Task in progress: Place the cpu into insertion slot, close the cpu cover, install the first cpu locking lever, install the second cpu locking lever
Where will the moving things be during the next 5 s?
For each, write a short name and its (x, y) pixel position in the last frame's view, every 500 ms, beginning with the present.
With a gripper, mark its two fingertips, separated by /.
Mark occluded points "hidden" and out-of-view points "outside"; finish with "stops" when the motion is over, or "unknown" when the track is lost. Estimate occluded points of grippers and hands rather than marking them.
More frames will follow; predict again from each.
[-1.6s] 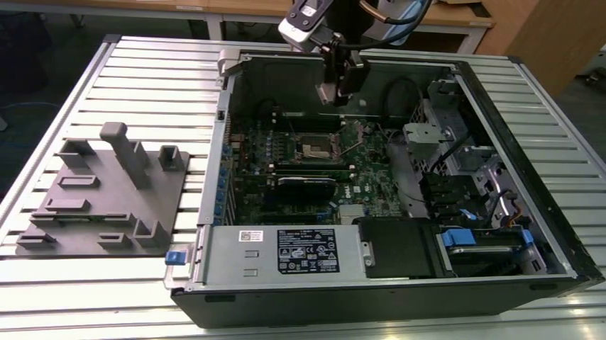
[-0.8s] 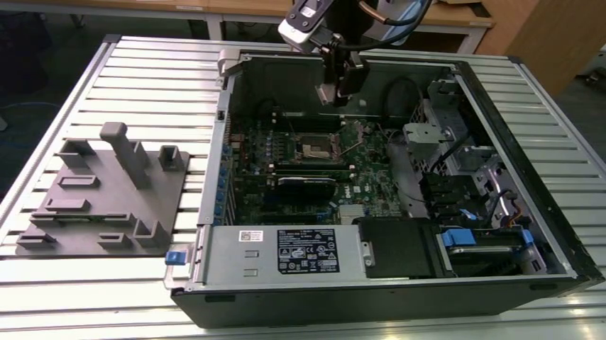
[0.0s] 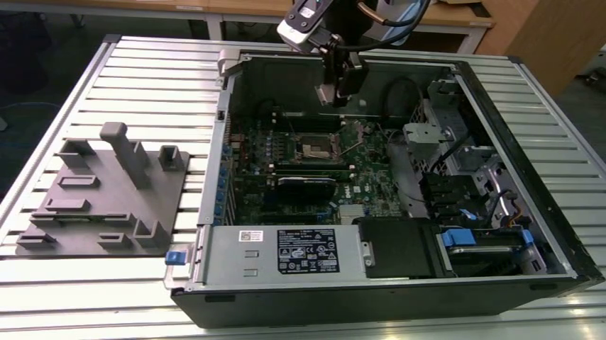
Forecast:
silver cpu chip: (329, 93) (329, 93) (329, 95) (328, 97) (328, 100) (327, 102) (326, 105) (325, 107) (324, 110) (324, 112) (323, 114)
gripper: (337, 114)/(328, 95) (337, 114)/(328, 95) (336, 115)/(328, 96) (335, 117)/(327, 98) (334, 119)/(327, 101) (331, 122)/(325, 103) (329, 124)/(324, 105) (329, 126)/(324, 107) (328, 129)/(323, 111) (327, 133)/(323, 115) (326, 135)/(323, 117)

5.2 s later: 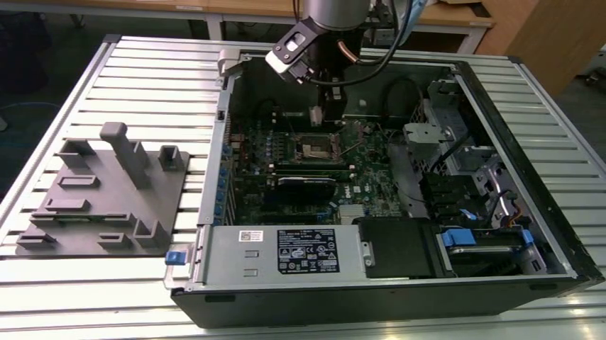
silver cpu chip: (323, 115) (323, 116) (323, 117) (322, 120) (322, 122) (322, 125) (321, 127) stops
gripper: (326, 135)/(323, 117) (326, 135)/(323, 117) (326, 137)/(322, 118) (325, 138)/(322, 120) (325, 141)/(322, 123) (324, 144)/(321, 126) stops

